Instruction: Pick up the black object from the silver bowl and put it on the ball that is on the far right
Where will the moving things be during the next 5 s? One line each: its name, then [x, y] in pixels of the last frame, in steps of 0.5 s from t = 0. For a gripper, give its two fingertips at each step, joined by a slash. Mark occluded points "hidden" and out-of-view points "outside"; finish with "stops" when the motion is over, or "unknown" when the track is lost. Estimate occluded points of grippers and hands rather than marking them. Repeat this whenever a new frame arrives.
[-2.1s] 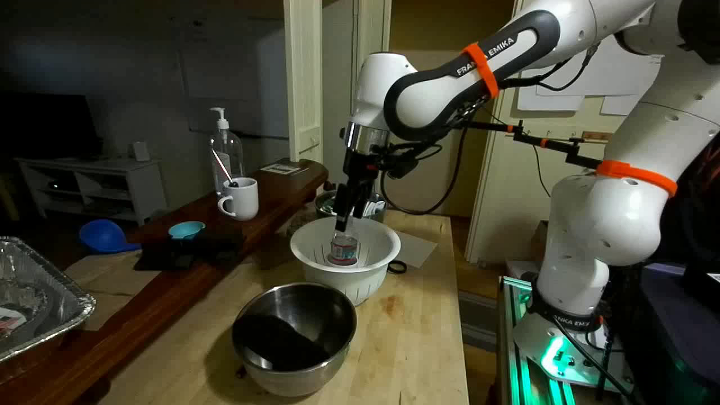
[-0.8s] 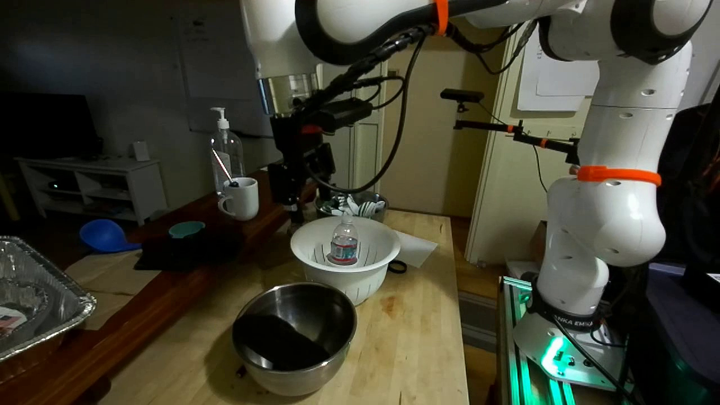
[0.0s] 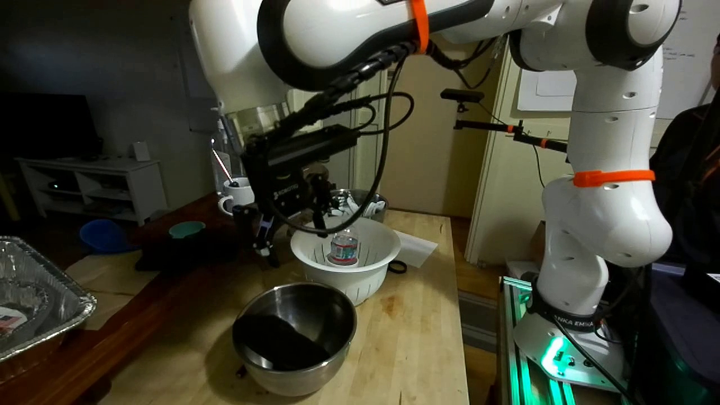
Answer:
gripper: [321, 236]/[278, 263] [324, 251]/[279, 280] [309, 264]/[269, 294] [283, 268]/[241, 300] [280, 273]/[239, 307] [264, 290]/[217, 324] [269, 306]/[224, 340] [273, 313]/[227, 346] [274, 309]/[226, 340] [286, 304]/[238, 333] [286, 297]/[239, 325]

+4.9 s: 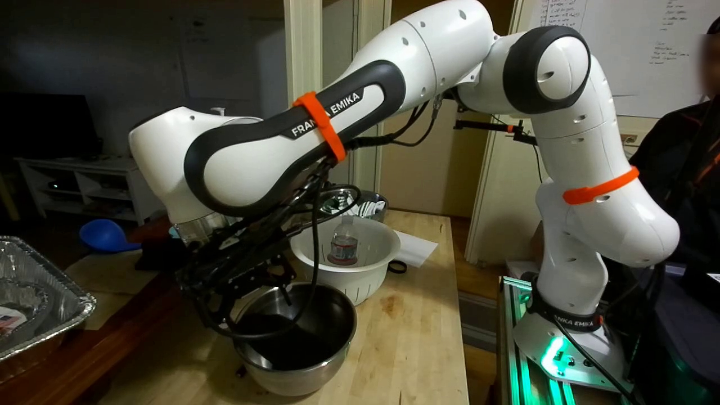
gripper: [287, 301]/[240, 330] [283, 291]/[236, 318] [282, 290]/[235, 316] [277, 293]/[231, 320] [273, 303]/[226, 332] [274, 308]/[227, 339] [282, 309]/[235, 339] [283, 308]/[236, 337] [281, 302]/[234, 330] stops

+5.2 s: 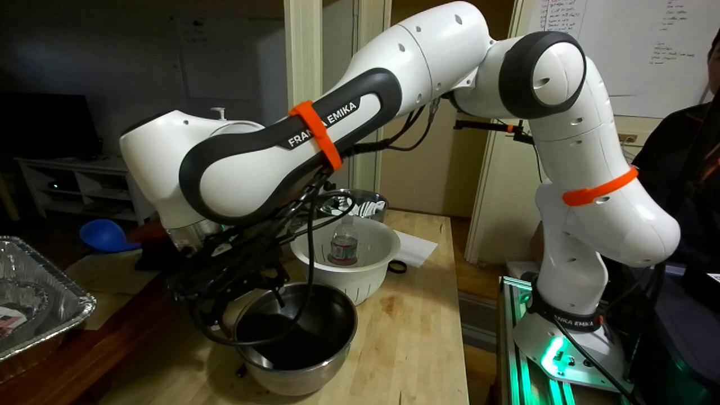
black pot holder: [280, 343] [280, 343] [280, 342] [280, 342] [280, 342] [280, 342] [288, 339] [294, 336] [284, 324] [272, 273] [283, 221]
gripper: [280, 303]/[233, 331] [281, 307]/[235, 335] [281, 304]/[235, 331] [278, 300]/[232, 327] [278, 299]/[231, 325] [281, 299]/[234, 325] [276, 306]/[246, 323] [268, 314]/[263, 317] [259, 286]/[256, 287] [254, 225]/[250, 226] [277, 164]/[274, 164]

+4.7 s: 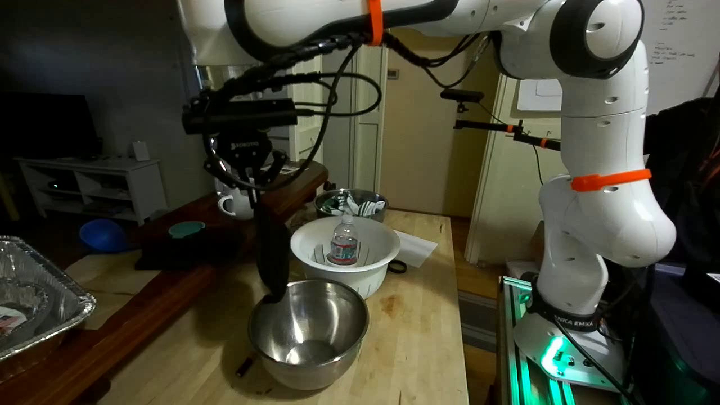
black pot holder: [272, 251] [289, 207] [305, 179] [323, 158] [344, 159] [353, 170] [362, 181] [367, 189] [366, 193] [362, 198] [356, 205]
gripper: [259, 205]/[256, 206] [282, 159]/[279, 160] [290, 144]/[287, 144] [323, 125]/[321, 124] [345, 131]/[343, 130] [353, 137]/[352, 137] [355, 155]/[354, 155] [361, 167]/[360, 167] [358, 176]/[357, 175] [352, 173]/[350, 173] [355, 171]/[341, 171]

